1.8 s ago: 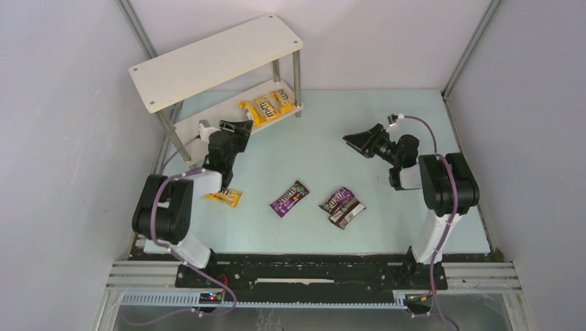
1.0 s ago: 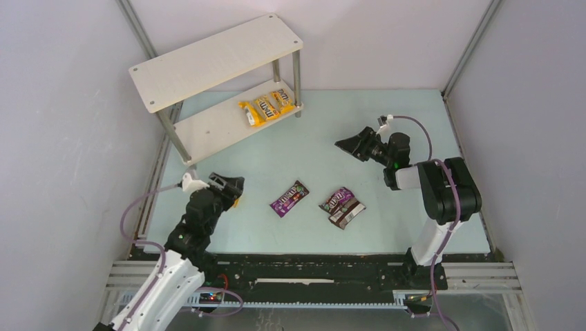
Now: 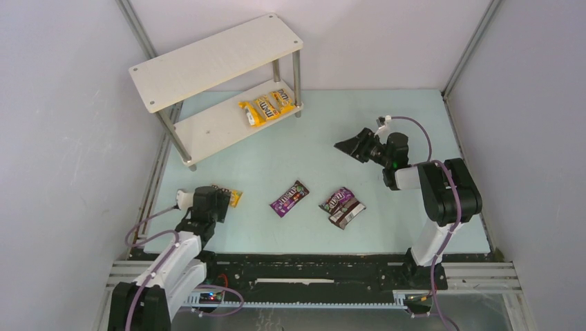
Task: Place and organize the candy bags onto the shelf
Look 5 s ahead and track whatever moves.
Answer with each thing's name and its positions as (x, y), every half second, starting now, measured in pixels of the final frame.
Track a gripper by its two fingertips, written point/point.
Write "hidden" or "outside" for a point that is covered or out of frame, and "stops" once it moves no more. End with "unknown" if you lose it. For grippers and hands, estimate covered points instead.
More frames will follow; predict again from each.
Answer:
yellow M&M's bag: (223, 196) (224, 194) (225, 194) (232, 174) (241, 150) (240, 136) (232, 123) (231, 123) (233, 126) stops
robot's left gripper: (225, 206)/(228, 194) (225, 202)/(226, 197) (226, 197)/(226, 197) (249, 178)/(249, 178) (244, 153)/(244, 153) (241, 141)/(241, 141) (231, 129)/(231, 129) (230, 126)/(230, 126) (229, 129)/(231, 128) (220, 145)/(231, 136) (242, 152)/(242, 142)

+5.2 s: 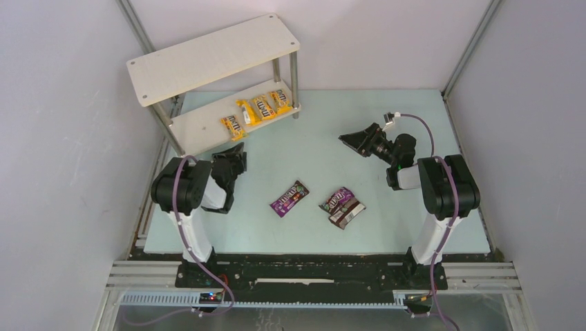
robot's left gripper: (244, 151)/(242, 142) (239, 143)/(236, 136) (234, 133)/(233, 131) (235, 131)/(234, 129) (233, 147)/(230, 138) (244, 145)/(250, 137) (231, 140)/(249, 142) (242, 154)/(259, 157) (246, 156)/(262, 160) (257, 164)/(272, 165) (265, 167)/(278, 168)
robot's right gripper: (341, 136)/(345, 139) (341, 136)/(345, 139) (341, 136)/(345, 140) (341, 136)/(344, 140) (341, 138)/(344, 142) (328, 147)/(335, 150) (299, 171)/(308, 172) (295, 182)/(306, 184) (296, 184)/(306, 186) (298, 187)/(298, 187) (297, 180)/(297, 180)

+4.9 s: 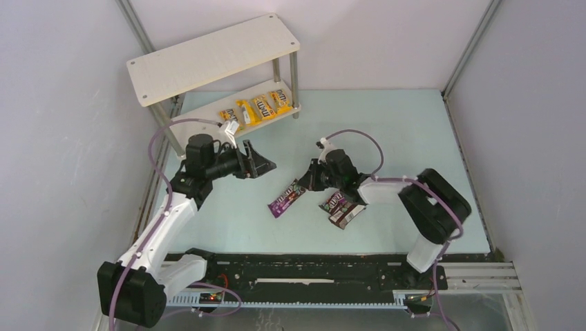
purple M&M's bag: (287, 198) (297, 192) (305, 194) (303, 200) (301, 201) (304, 199) (310, 194) (307, 183) (286, 135) (262, 63) (257, 18)
robot's left gripper: (263, 164)/(275, 165) (284, 171)/(291, 177) (300, 183)/(299, 200) (302, 188)/(300, 202) (303, 197)/(302, 204) (304, 197)/(303, 205) (305, 203)/(304, 206) (302, 199)/(303, 201) (287, 157)/(289, 158) (259, 65)/(261, 64) (263, 28)/(264, 26)
robot's right gripper: (297, 184)/(297, 184) (303, 178)/(303, 178) (308, 183)/(308, 183) (307, 188)/(307, 188) (311, 181)/(311, 181) (313, 177)/(313, 177) (320, 174)/(320, 174) (321, 174)/(325, 169) (353, 133)/(371, 136) (353, 150)/(372, 154) (359, 145)/(376, 150)

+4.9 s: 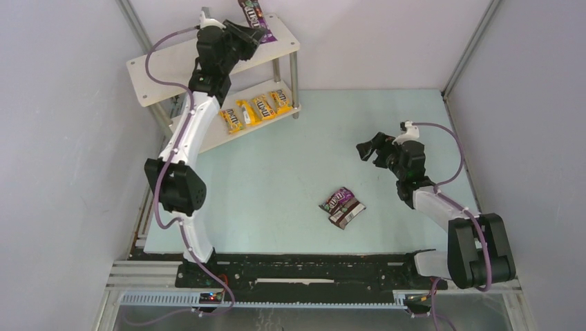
purple M&M's bag: (256, 17) (261, 19) (265, 24) (266, 29) (266, 31) (269, 36) (260, 40) (259, 47) stops
robot's left gripper: (264, 32)/(265, 30) (269, 30)/(270, 28) (272, 34)/(273, 31) (274, 36)/(275, 32) (274, 36)/(278, 22) (279, 46)/(286, 25) (266, 48)/(275, 28) (266, 66)/(274, 48) (249, 71)/(264, 57) (251, 60)/(271, 60) (249, 55)/(277, 61)

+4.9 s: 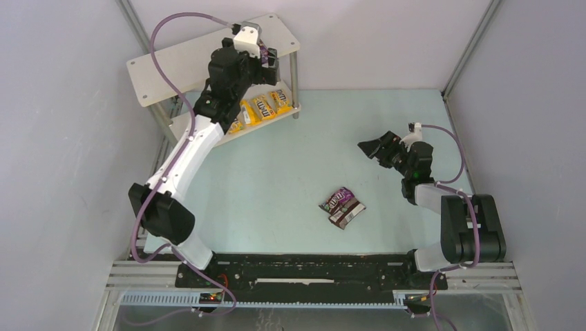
purple M&M's bag: (259, 48) (259, 48) (259, 45) (259, 44) (258, 44) (259, 44) (261, 43) (261, 42) (261, 42) (266, 41) (270, 38)
robot's left gripper: (249, 55)/(277, 61) (249, 59)/(273, 64) (249, 54)/(272, 58) (251, 53)/(270, 56) (245, 50)/(269, 50) (249, 42)/(269, 38) (249, 44)/(269, 41) (249, 52)/(272, 54) (251, 52)/(269, 53) (262, 46)/(276, 46) (264, 43)/(277, 42)

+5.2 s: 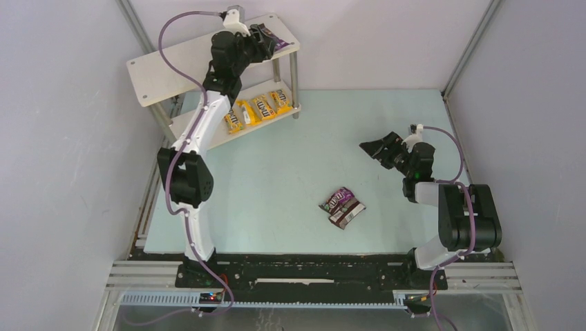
purple M&M's bag: (337, 200) (337, 200) (337, 200) (337, 200) (337, 200) (337, 200) (337, 200) (333, 199) (329, 199) (329, 194) (331, 189)
robot's left gripper: (264, 41)/(276, 40) (261, 37)/(273, 35) (247, 45)/(268, 41) (244, 88)/(266, 92) (264, 134)/(284, 145) (281, 148)/(300, 165) (283, 153)/(301, 170) (282, 152)/(301, 170) (282, 152)/(301, 170) (282, 149)/(301, 167) (298, 167)/(311, 179)
robot's right gripper: (362, 144)/(371, 151) (362, 144)/(371, 151) (362, 144)/(371, 151) (349, 146)/(362, 149) (331, 165)/(348, 168) (343, 181)/(361, 189) (342, 191)/(357, 200) (338, 188)/(349, 196) (339, 191)/(339, 191) (334, 178)/(334, 178) (342, 178)/(342, 178)

